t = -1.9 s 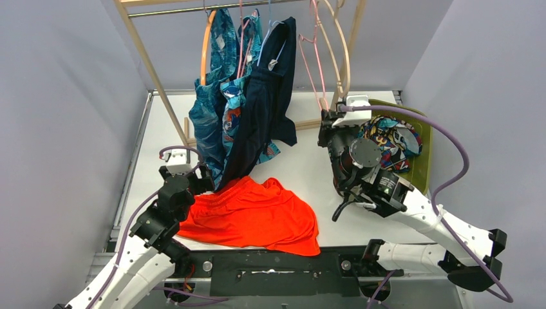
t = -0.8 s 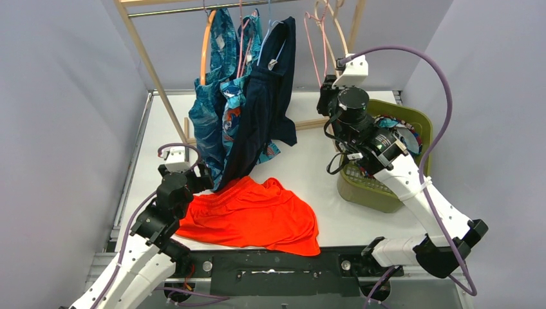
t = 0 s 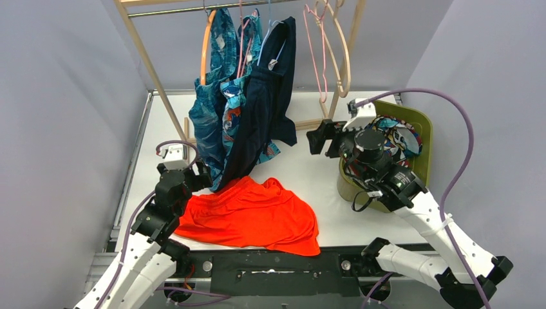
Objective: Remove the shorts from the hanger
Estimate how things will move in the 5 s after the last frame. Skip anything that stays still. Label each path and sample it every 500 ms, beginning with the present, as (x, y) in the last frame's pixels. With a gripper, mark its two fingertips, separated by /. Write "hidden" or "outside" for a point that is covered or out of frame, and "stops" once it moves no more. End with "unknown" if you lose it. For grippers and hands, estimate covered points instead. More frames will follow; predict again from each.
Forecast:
orange shorts: (253, 218) (253, 218) (253, 219) (261, 218) (267, 217) (265, 218) (263, 219) (283, 219) (297, 212) (301, 217) (298, 225)
navy shorts: (264, 104) (264, 104) (265, 104) (269, 102) (273, 102) (272, 101) (271, 99) (273, 99) stops
robot's right gripper: (309, 132)/(332, 131) (267, 180)/(286, 172) (242, 188)/(256, 179) (282, 194)/(283, 193) (300, 187)/(316, 181) (267, 190)/(284, 178) (260, 202)/(268, 192) (280, 203)/(282, 201) (298, 173)/(301, 171) (302, 202)/(304, 201) (289, 220)/(312, 215)

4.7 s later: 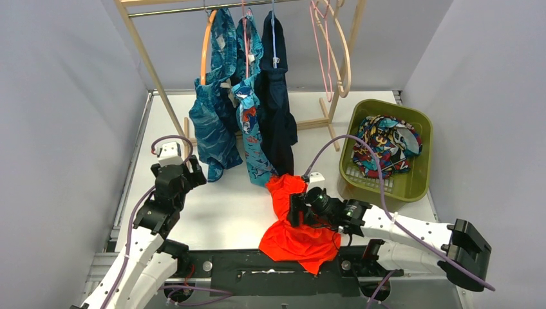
orange shorts: (299, 226) (297, 225) (298, 223) (329, 179) (368, 148) (406, 121) (394, 162) (386, 173) stops
robot's right gripper: (289, 216)/(308, 212) (289, 220)/(311, 215) (299, 212)/(304, 211) (337, 171)/(343, 171) (376, 137)/(383, 138) (422, 102)/(429, 104) (398, 156)/(404, 158) (390, 177)/(395, 179) (399, 145)/(421, 157) (384, 159)/(395, 166) (390, 136)/(406, 147)

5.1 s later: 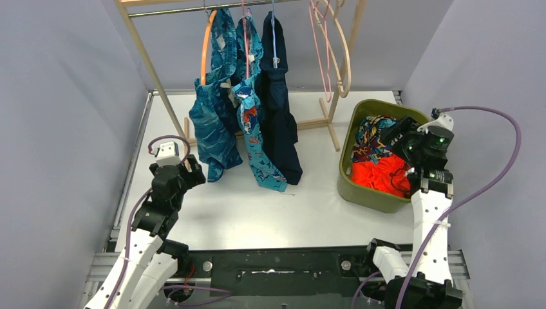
navy shorts: (278, 107) (278, 107) (278, 107) (278, 107) (278, 107) (279, 105) (280, 103) (281, 101) (282, 98) (288, 101) (298, 135)
light blue wire hanger: (275, 38) (275, 38) (275, 38) (275, 38) (275, 38) (276, 37) (278, 36) (281, 34) (283, 32) (295, 38) (297, 84)
robot's right gripper: (383, 132)/(398, 142) (317, 154)/(333, 158) (278, 150)/(296, 148) (273, 111)/(295, 110) (273, 97)/(286, 96) (282, 88)/(289, 87) (287, 86)/(289, 86) (291, 77)/(293, 77) (292, 73)/(295, 73) (304, 77)/(306, 77) (313, 115)/(315, 115)

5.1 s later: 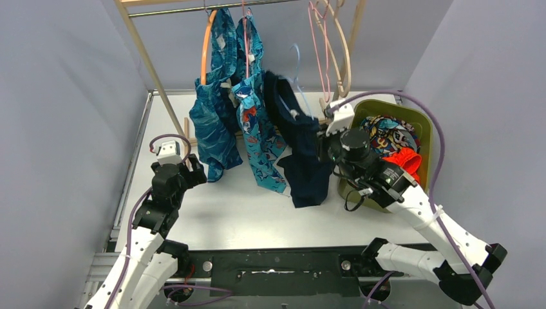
navy shorts: (301, 144) (312, 165) (322, 189) (309, 203) (287, 204) (275, 203) (274, 203) (274, 204) (271, 205) (248, 202) (248, 205)
light blue wire hanger: (297, 96) (312, 125) (305, 140) (275, 158) (245, 166) (227, 174) (225, 178) (223, 178) (219, 175) (208, 163) (211, 169)
robot's left gripper: (180, 169)/(200, 165) (181, 169)/(201, 165) (180, 169)/(201, 165) (178, 168)/(199, 164) (177, 165)/(198, 161) (205, 160)/(218, 158) (217, 156)/(224, 154) (223, 160)/(225, 160) (216, 156)/(216, 156) (198, 142)/(198, 142) (209, 150)/(209, 150)
robot's right gripper: (313, 136)/(315, 136) (331, 172)/(333, 172) (352, 180)/(354, 179) (311, 203)/(312, 201) (278, 184)/(279, 182) (267, 193)/(268, 192) (267, 197)/(268, 196) (266, 199)/(267, 198) (262, 189)/(265, 184) (257, 169)/(267, 160) (246, 169)/(253, 163)

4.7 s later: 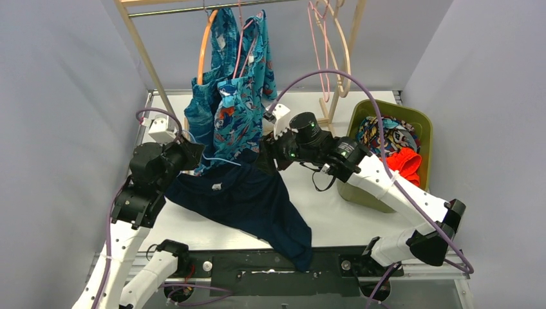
navy shorts: (247, 201) (249, 207) (249, 207) (250, 205) (247, 206) (242, 212) stops
light blue wire hanger: (209, 165) (213, 172) (214, 173) (220, 173) (232, 170) (229, 176) (230, 177) (235, 176) (242, 177) (258, 186) (295, 155)
robot's left gripper: (202, 144)/(202, 144) (209, 152)/(209, 152) (209, 153)/(209, 153) (204, 154)/(204, 154) (199, 153)/(200, 153) (200, 153)/(200, 153) (209, 154)/(209, 154) (210, 156)/(210, 156) (207, 157)/(218, 157) (198, 158)/(212, 159) (190, 171)/(210, 170)
robot's right gripper: (256, 164)/(265, 156) (246, 176)/(252, 171) (249, 175)/(253, 171) (262, 167)/(263, 166) (292, 160)/(293, 159) (275, 179)/(286, 172) (273, 174)/(286, 163) (272, 182)/(272, 182) (290, 187)/(290, 187) (307, 201)/(307, 201) (329, 174)/(329, 174)

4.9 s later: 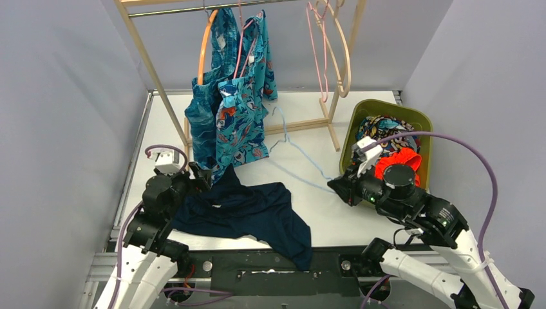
light blue wire hanger: (296, 159) (291, 132) (290, 100) (299, 73) (299, 48) (299, 43) (300, 38) (290, 42) (298, 44) (286, 44) (299, 44)
robot's left gripper: (190, 171)/(210, 169) (185, 171)/(206, 169) (182, 171)/(204, 168) (186, 170)/(208, 167) (187, 169)/(208, 167) (186, 169)/(207, 166) (184, 169)/(205, 166) (182, 168)/(203, 165) (181, 169)/(203, 165) (179, 169)/(200, 164) (174, 170)/(196, 164)
robot's right gripper: (328, 181)/(329, 180) (315, 156)/(316, 155) (308, 135)/(308, 135) (314, 117)/(315, 117) (310, 98)/(311, 98) (306, 70)/(307, 70) (294, 97)/(317, 94) (290, 114)/(317, 104) (269, 156)/(285, 128) (246, 214)/(250, 186) (244, 211)/(253, 188)

